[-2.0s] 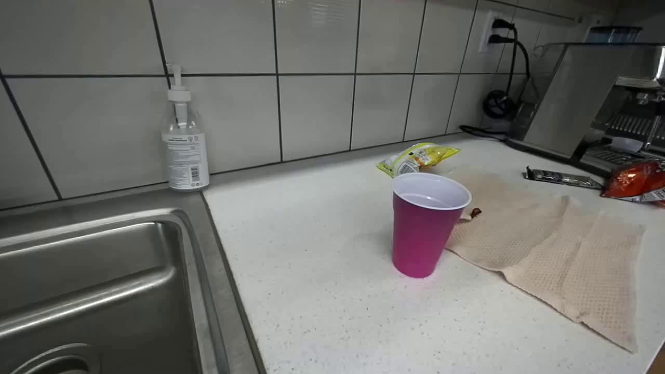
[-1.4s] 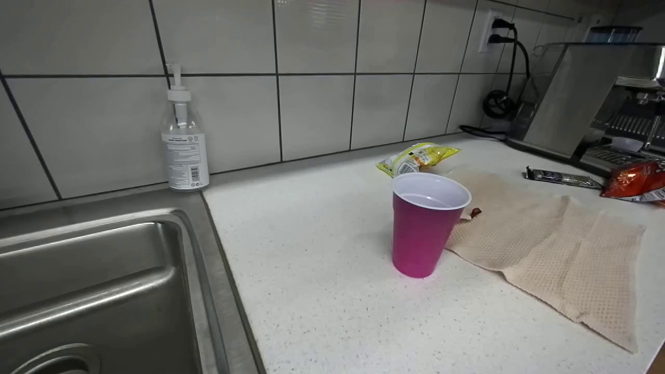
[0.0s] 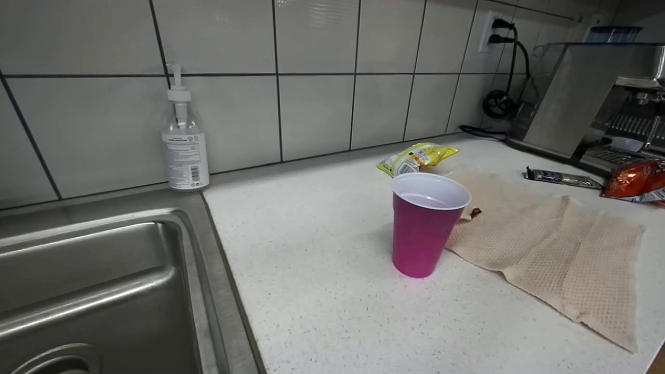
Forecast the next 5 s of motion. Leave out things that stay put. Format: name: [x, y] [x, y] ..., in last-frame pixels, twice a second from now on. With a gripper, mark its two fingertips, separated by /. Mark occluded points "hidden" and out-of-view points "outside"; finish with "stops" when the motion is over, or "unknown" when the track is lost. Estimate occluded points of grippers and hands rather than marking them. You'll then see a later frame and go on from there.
gripper: outside outside/[614, 78] outside/[603, 139] outside/[583, 167] [644, 176]/[558, 186] [584, 172]/[510, 182] [582, 172]/[508, 182] [550, 173]/[484, 179] [531, 183]/[479, 194] [505, 191]/[464, 206] [505, 192]/[464, 207]

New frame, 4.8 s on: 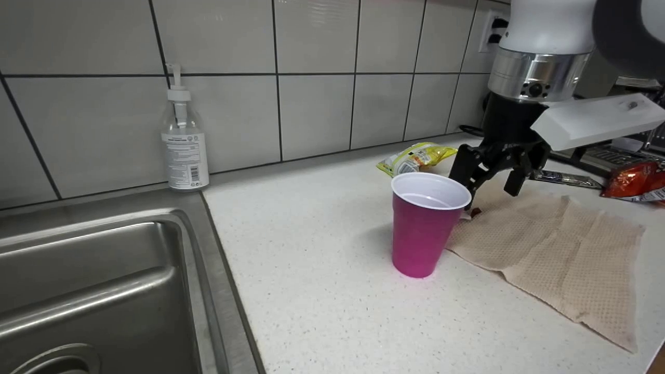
gripper: [505, 192]/[464, 207] [506, 192]/[464, 207] [502, 195]/[462, 210] [486, 183]/[450, 201] [480, 187]/[447, 208] [479, 184]/[450, 208] [475, 189]/[451, 215] [473, 194]/[451, 222] [470, 193]/[451, 222] [470, 190]/[455, 223] [474, 190]/[464, 225]

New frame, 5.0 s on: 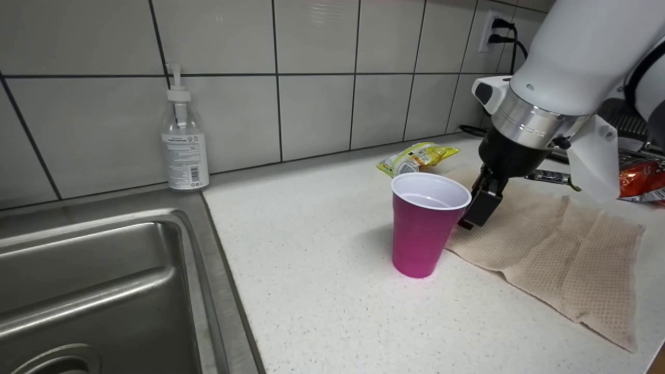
gripper: [474, 190]/[464, 225] [473, 191]/[465, 227] [469, 188]/[460, 224] [465, 188]/[456, 224] [462, 191]/[453, 221] [458, 204]/[456, 213] [459, 207]/[456, 214] [458, 211]/[457, 212] [453, 211]/[452, 212] [450, 209]/[449, 210] [453, 204]/[452, 205]

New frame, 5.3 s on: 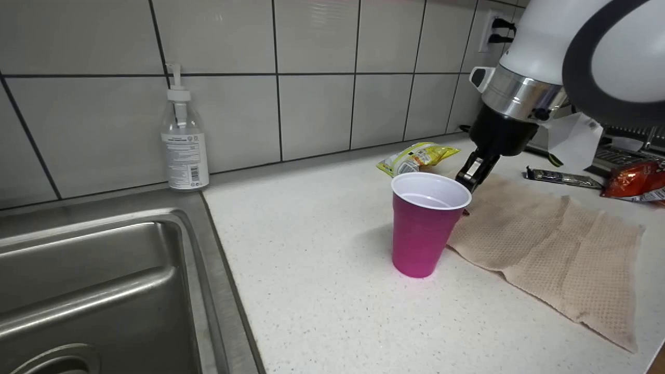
beige waffle towel: [549, 243] [551, 242] [553, 241] [555, 241] [558, 240] [561, 238] [563, 234] [566, 231] [569, 229] [574, 229] [580, 229]
gripper: [456, 203]/[455, 204] [474, 189]/[474, 190] [496, 180]/[495, 181] [520, 187]/[519, 188] [536, 185]/[535, 186] [548, 175]/[547, 176] [557, 164]/[556, 165] [567, 156]/[566, 157] [584, 158]/[583, 159] [600, 155]/[599, 156] [616, 158]/[615, 159]

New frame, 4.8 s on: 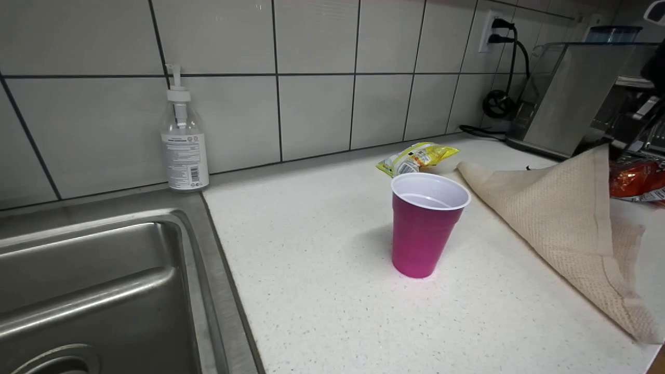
beige waffle towel: [578, 229] [583, 231] [588, 233] [591, 237] [592, 239] [592, 242] stops
gripper: [609, 156]/[608, 157] [626, 162]/[625, 164] [640, 170]/[639, 172] [657, 183]/[657, 185] [664, 190]/[663, 192] [662, 202]/[662, 204] [659, 210]/[658, 212] [659, 221]/[657, 222] [658, 213]/[650, 220] [656, 178]/[628, 192] [645, 145]/[609, 156]

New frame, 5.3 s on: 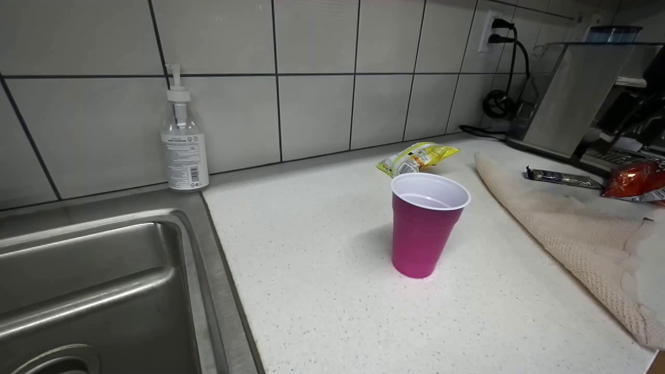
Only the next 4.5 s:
gripper: [639, 142]/[602, 152] [622, 148]/[582, 152] [603, 147]/[564, 151] [603, 146]/[564, 150] [593, 150]/[555, 155] [554, 151]/[519, 155] [527, 148]/[494, 153] [510, 151]/[479, 156] [499, 154]/[469, 159] [493, 155]/[471, 159]

